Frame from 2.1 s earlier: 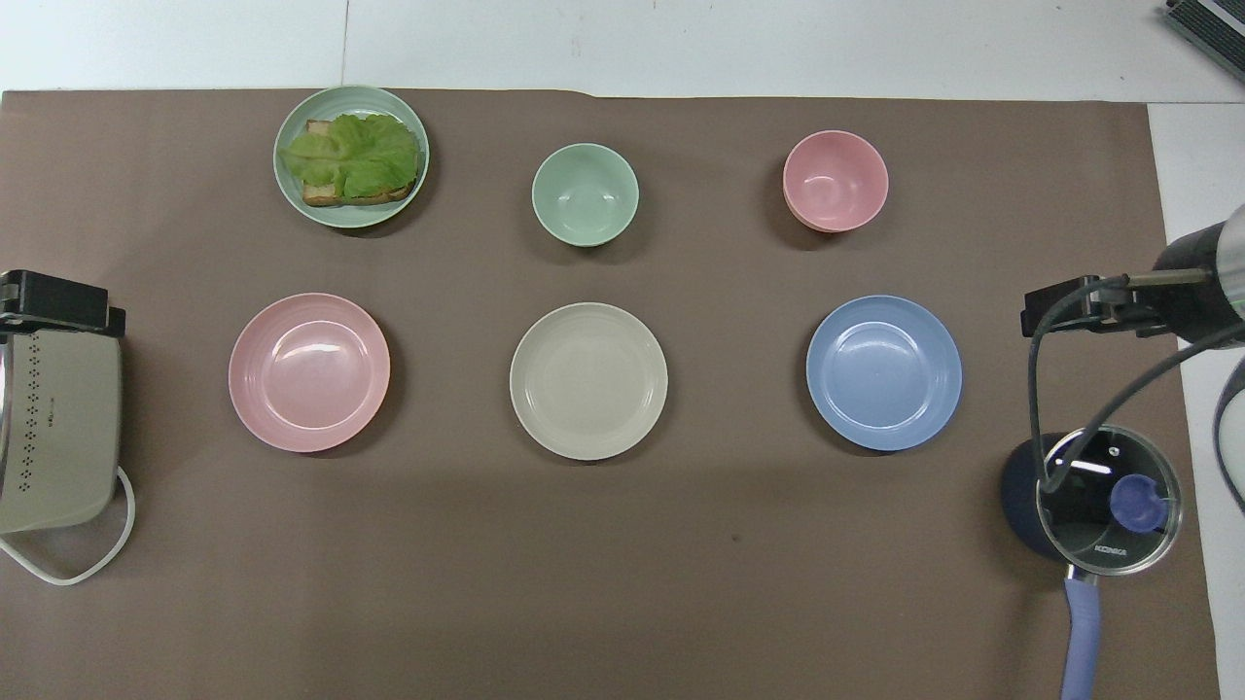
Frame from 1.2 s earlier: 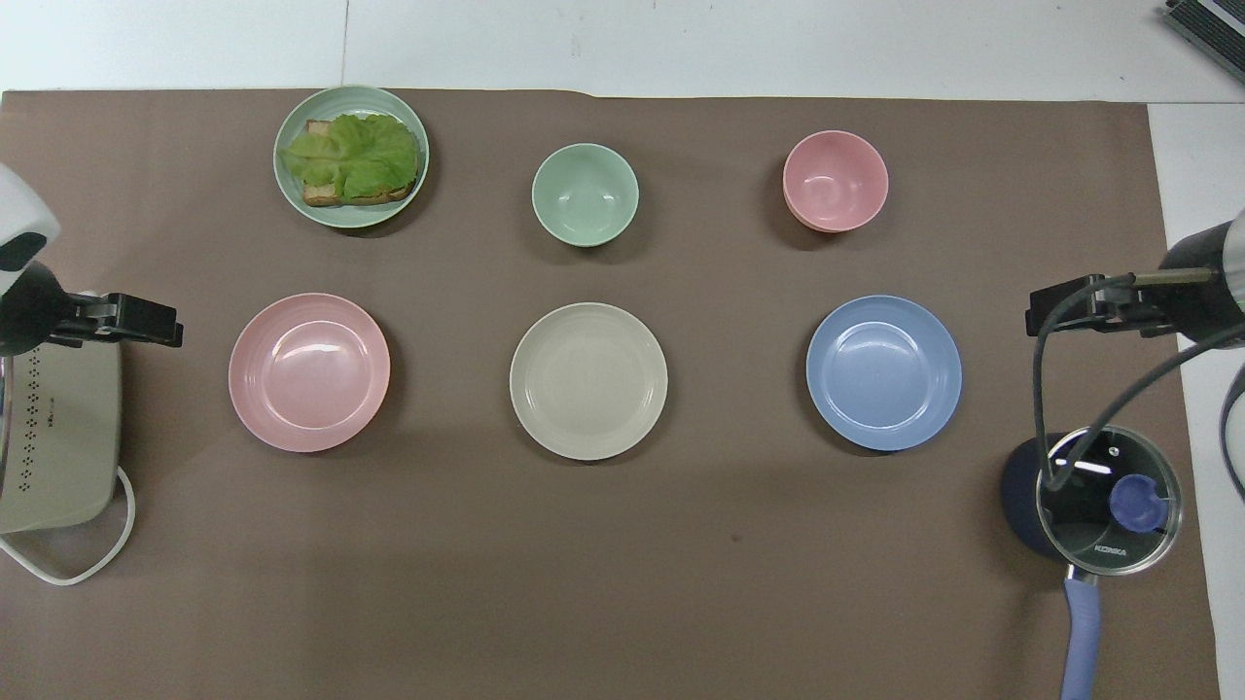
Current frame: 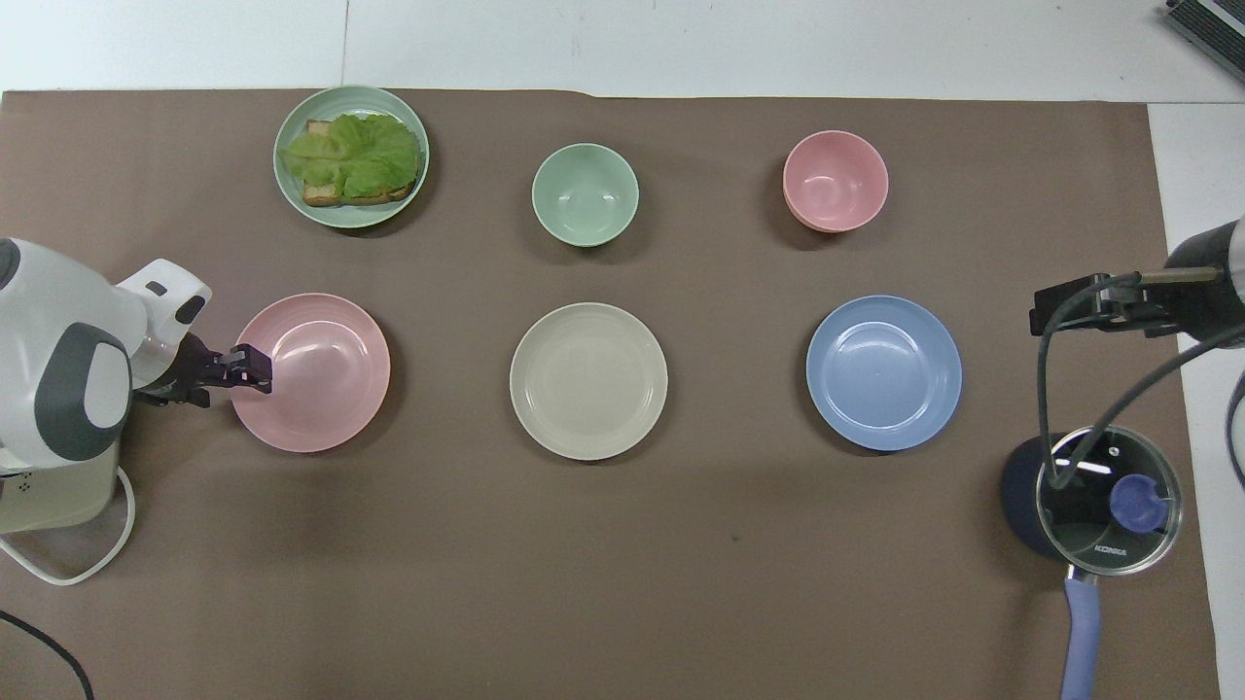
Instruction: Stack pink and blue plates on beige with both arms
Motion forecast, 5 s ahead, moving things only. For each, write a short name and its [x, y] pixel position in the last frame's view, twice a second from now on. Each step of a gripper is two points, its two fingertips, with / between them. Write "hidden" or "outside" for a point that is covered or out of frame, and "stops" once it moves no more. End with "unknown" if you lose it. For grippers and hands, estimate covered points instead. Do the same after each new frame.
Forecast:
pink plate: [309, 371] [318, 377] [345, 371] [457, 362] [567, 373] [588, 379] stops
robot's left gripper: [264, 380]/[201, 395] [244, 397]/[239, 398] [228, 396]/[225, 397] [402, 382]/[399, 383] [490, 388]/[485, 390] [492, 366]/[432, 389] [316, 294]/[239, 309] [205, 251]/[108, 260] [176, 262]/[71, 270] stops
robot's right gripper: [1146, 324]/[1039, 322] [1147, 324]/[1040, 322] [1147, 324]/[1040, 322] [1147, 324]/[1040, 322] [1148, 324]/[1041, 322] [1151, 324]/[1043, 321] [1153, 314]/[1046, 311] [1092, 309]/[1000, 304] [1026, 297]/[952, 295] [991, 333]/[927, 335] [964, 348]/[940, 349]

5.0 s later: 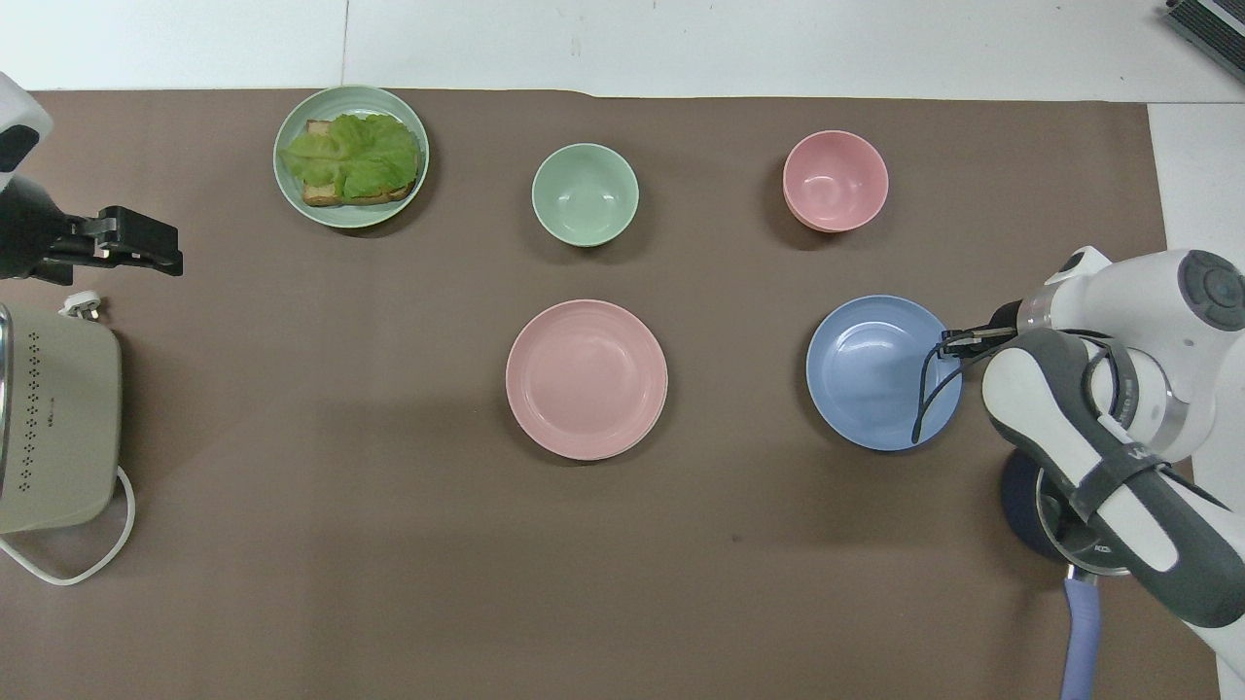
blue plate: [883, 371] [865, 357] [820, 346] [711, 340] [638, 350] [594, 369] [583, 374] stops
robot's right gripper: [962, 349]/[940, 350] [938, 353]/[935, 353] [903, 343]/[900, 343] [791, 334]/[788, 334] [714, 347]/[711, 347] [677, 371]/[674, 371] [663, 374]/[660, 374] [678, 374]/[647, 371] [700, 351]/[635, 345] [817, 312]/[746, 299] [1010, 307]/[921, 291]

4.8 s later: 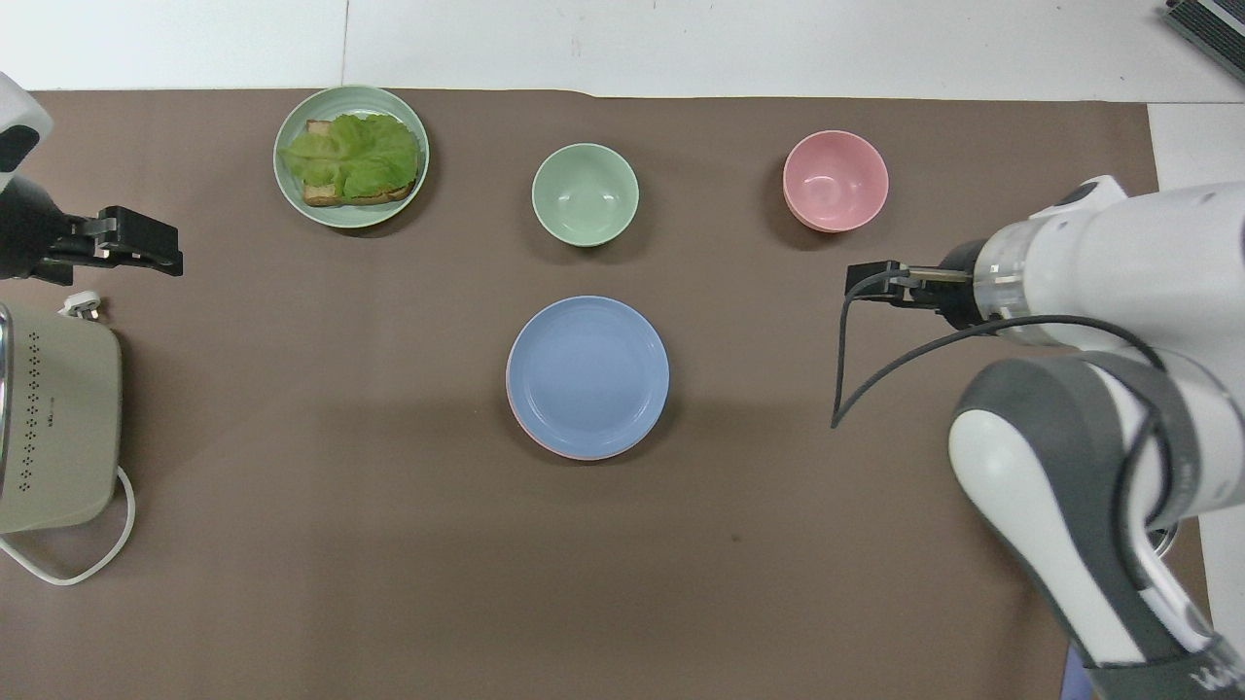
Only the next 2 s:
robot's right gripper: [931, 302]/[850, 289] [1093, 311]/[992, 301] [1154, 324]/[1041, 327] stops

